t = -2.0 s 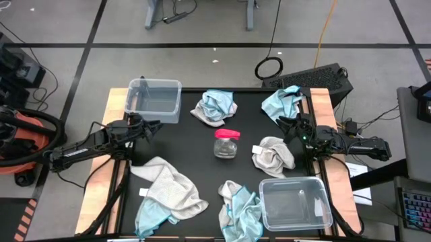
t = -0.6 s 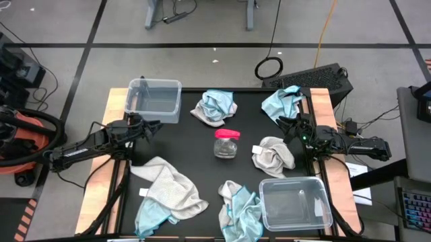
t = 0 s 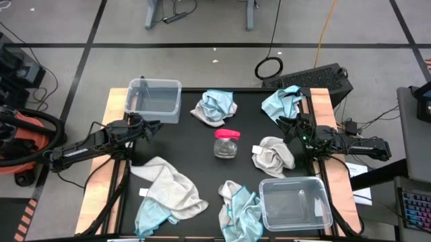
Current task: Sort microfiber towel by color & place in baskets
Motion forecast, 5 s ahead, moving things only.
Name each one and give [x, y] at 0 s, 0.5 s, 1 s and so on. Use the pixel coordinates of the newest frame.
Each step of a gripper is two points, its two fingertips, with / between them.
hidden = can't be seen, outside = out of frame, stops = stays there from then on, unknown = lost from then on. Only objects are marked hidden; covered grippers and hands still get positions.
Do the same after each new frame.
robot's left gripper: [161, 122]/[164, 125] [160, 121]/[163, 124] [161, 121]/[164, 124] [166, 129]/[166, 135] [171, 159]/[167, 168] [177, 179]/[171, 188] [182, 186]/[178, 195] [179, 192]/[178, 193] [181, 185]/[180, 186] [186, 178]/[181, 191] [185, 186]/[183, 189]

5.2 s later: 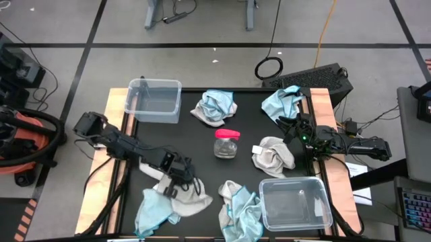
large white towel: [181, 190] [187, 144] [164, 87] [162, 93] [161, 99] [159, 105] stops
robot's left gripper: [185, 183]/[185, 184] [183, 131]/[183, 132] [156, 73]/[156, 73] [151, 77]/[151, 77] [155, 93]/[155, 93] [153, 92]/[157, 98] [165, 86]/[169, 92] [187, 92]/[189, 99] [195, 101]/[196, 109] [199, 110]/[199, 117] [201, 104]/[203, 112]

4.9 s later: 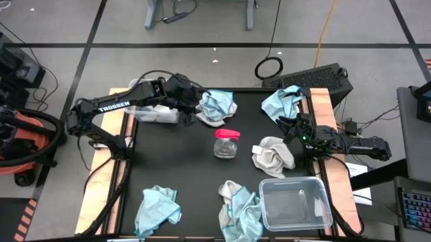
robot's left gripper: [199, 104]/[202, 112] [203, 101]/[206, 108] [206, 97]/[210, 104] [209, 99]/[212, 103] [211, 98]/[211, 98] [207, 88]/[207, 88] [204, 92]/[204, 92] [206, 90]/[206, 90] [203, 89]/[203, 89] [207, 88]/[207, 88] [208, 85]/[208, 85]
robot's right gripper: [276, 119]/[278, 117] [276, 119]/[278, 117] [276, 119]/[278, 118] [276, 118]/[278, 118] [276, 119]/[278, 118] [276, 119]/[278, 118] [276, 119]/[278, 118] [280, 114]/[279, 114] [293, 102]/[290, 103] [291, 100]/[289, 99] [259, 86]/[269, 75]

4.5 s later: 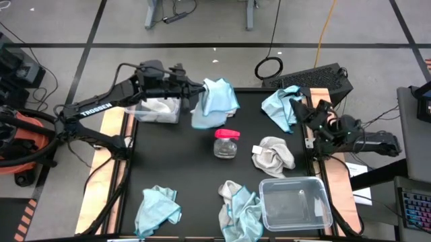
light blue towel: [214, 103] [211, 105] [207, 108] [204, 112] [205, 120] [208, 120] [226, 118] [272, 126] [300, 154] [307, 178] [302, 189]
robot's left gripper: [207, 88]/[207, 88] [208, 85]/[208, 85] [209, 87]/[209, 87] [212, 95]/[212, 95] [217, 105]/[217, 105] [218, 105]/[218, 106] [215, 100]/[214, 106] [213, 97]/[211, 109] [211, 94]/[209, 105] stops
robot's right gripper: [291, 100]/[289, 99] [259, 86]/[269, 75] [224, 97]/[234, 81] [206, 108]/[214, 89] [202, 117]/[203, 98] [203, 111]/[203, 110] [221, 109]/[221, 108] [270, 117]/[270, 116] [296, 149]/[295, 148] [299, 174]/[299, 174] [297, 196]/[297, 195]

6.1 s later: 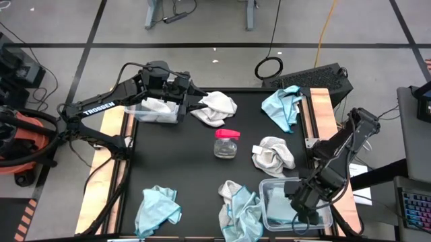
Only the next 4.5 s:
robot's left gripper: [208, 96]/[207, 107] [208, 98]/[206, 109] [194, 104]/[190, 115] [177, 127]/[173, 137] [175, 141]/[170, 152] [175, 157]/[170, 167] [180, 158]/[176, 169] stops
robot's right gripper: [303, 210]/[303, 200] [298, 206]/[298, 195] [287, 186]/[288, 177] [282, 159]/[283, 150] [281, 137]/[284, 129] [280, 137]/[285, 124] [280, 143]/[286, 132] [269, 151]/[278, 143] [268, 156]/[276, 146] [266, 163]/[273, 155]

